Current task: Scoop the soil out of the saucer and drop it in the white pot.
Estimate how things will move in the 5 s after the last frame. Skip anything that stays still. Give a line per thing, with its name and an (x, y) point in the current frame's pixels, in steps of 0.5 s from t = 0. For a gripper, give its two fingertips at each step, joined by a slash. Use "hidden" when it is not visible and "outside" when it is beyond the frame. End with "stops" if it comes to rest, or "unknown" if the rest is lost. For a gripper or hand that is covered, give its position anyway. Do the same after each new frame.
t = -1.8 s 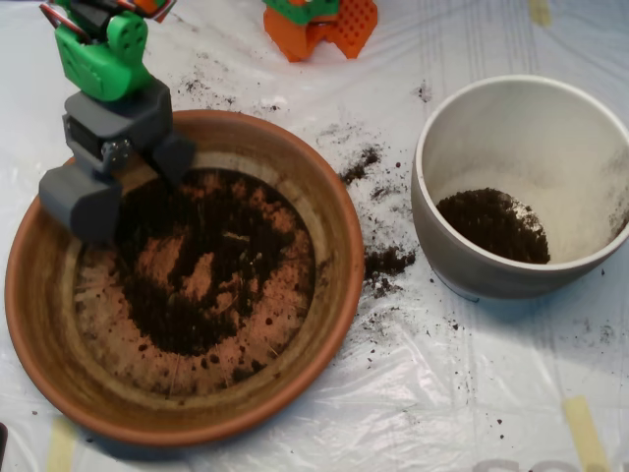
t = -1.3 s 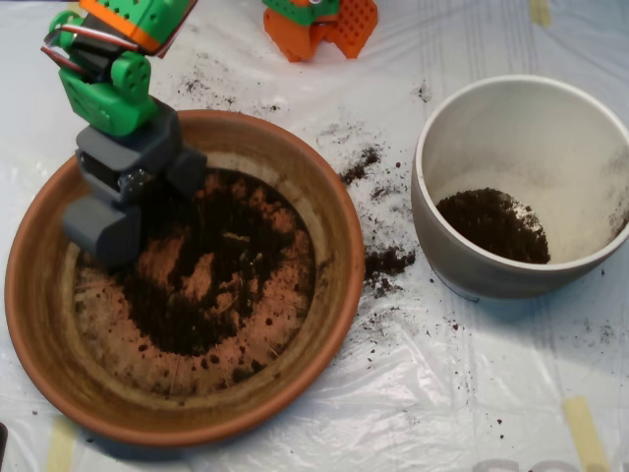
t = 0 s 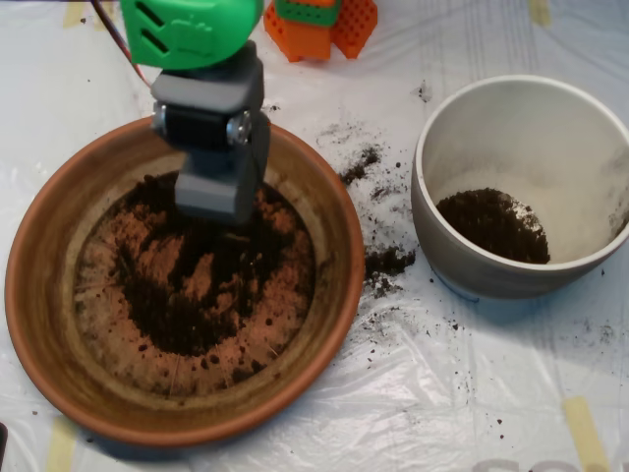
gripper: (218, 221)/(218, 221) (341, 195)/(341, 194) (537, 168)/(536, 167) (523, 159)/(444, 120) (459, 164)/(397, 115) (296, 194)/(295, 122) (214, 214)/(246, 128) (205, 222)/(237, 122) (201, 245)/(229, 137) (193, 259)/(215, 155) (189, 264)/(211, 163)

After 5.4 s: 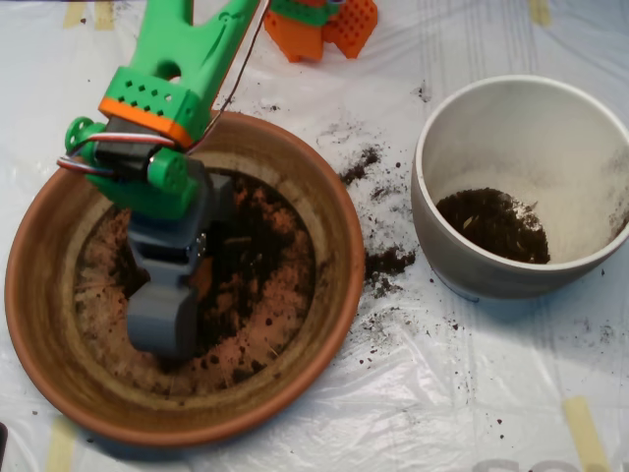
gripper: (192, 268)/(215, 176) (188, 268)/(201, 222) (193, 251)/(194, 249) (223, 231)/(224, 229) (271, 205)/(271, 203) (453, 192)/(452, 190) (515, 170)/(441, 132) (518, 162)/(434, 121) (376, 189)/(344, 130) (259, 218)/(272, 132) (244, 233)/(266, 136)

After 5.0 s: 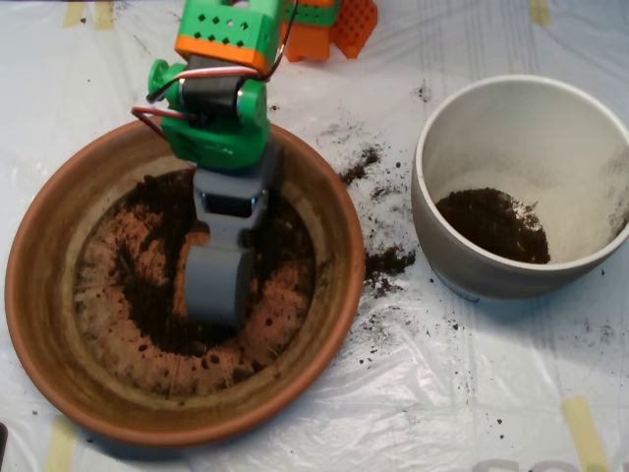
gripper: (244, 233)/(266, 136) (241, 246)/(262, 140) (234, 265)/(251, 184) (235, 261)/(247, 207) (237, 255)/(244, 215) (222, 255)/(227, 233) (242, 255)/(243, 236) (237, 252)/(237, 251) (285, 207)/(285, 207) (443, 195)/(442, 195) (545, 176)/(544, 175)

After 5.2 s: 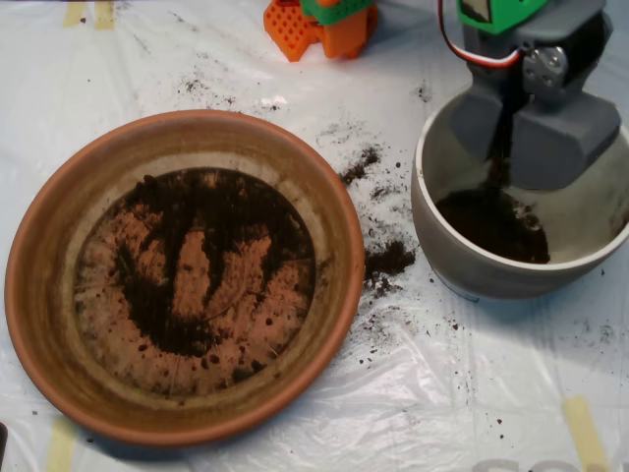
gripper: (562, 173)/(528, 165) (547, 174)/(476, 157) (386, 196)/(356, 164) (246, 203)/(259, 147) (204, 220)/(243, 130) (174, 243)/(219, 145) (164, 256)/(196, 182) (151, 251)/(172, 206) (171, 242)/(178, 224) (166, 249)/(171, 233) (164, 255)/(164, 254)

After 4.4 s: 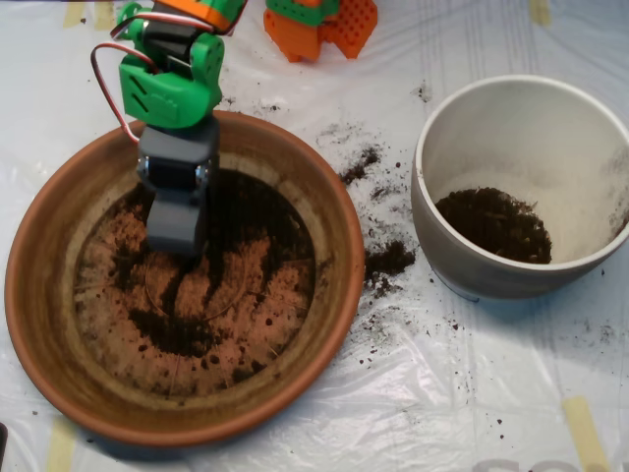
gripper: (170, 246)/(175, 229) (164, 255)/(164, 254) (161, 241)/(161, 241) (258, 199)/(258, 199) (358, 145)/(358, 145) (516, 152)/(516, 152) (554, 144)/(477, 146) (458, 166)/(402, 152) (223, 177)/(240, 145) (204, 203)/(229, 129) (188, 223)/(221, 123)

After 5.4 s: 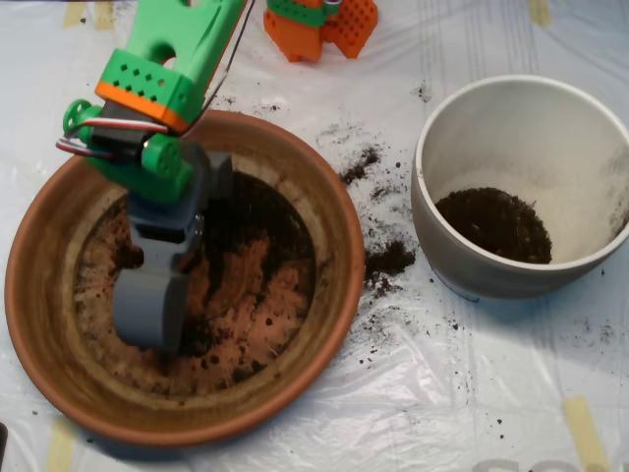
gripper: (187, 243)/(214, 132) (196, 257)/(210, 149) (192, 254)/(206, 143) (185, 261)/(199, 170) (201, 248)/(209, 187) (206, 225)/(210, 182) (188, 241)/(192, 215) (197, 245)/(198, 238) (206, 219)/(206, 219) (289, 160)/(289, 160) (403, 143)/(403, 143)

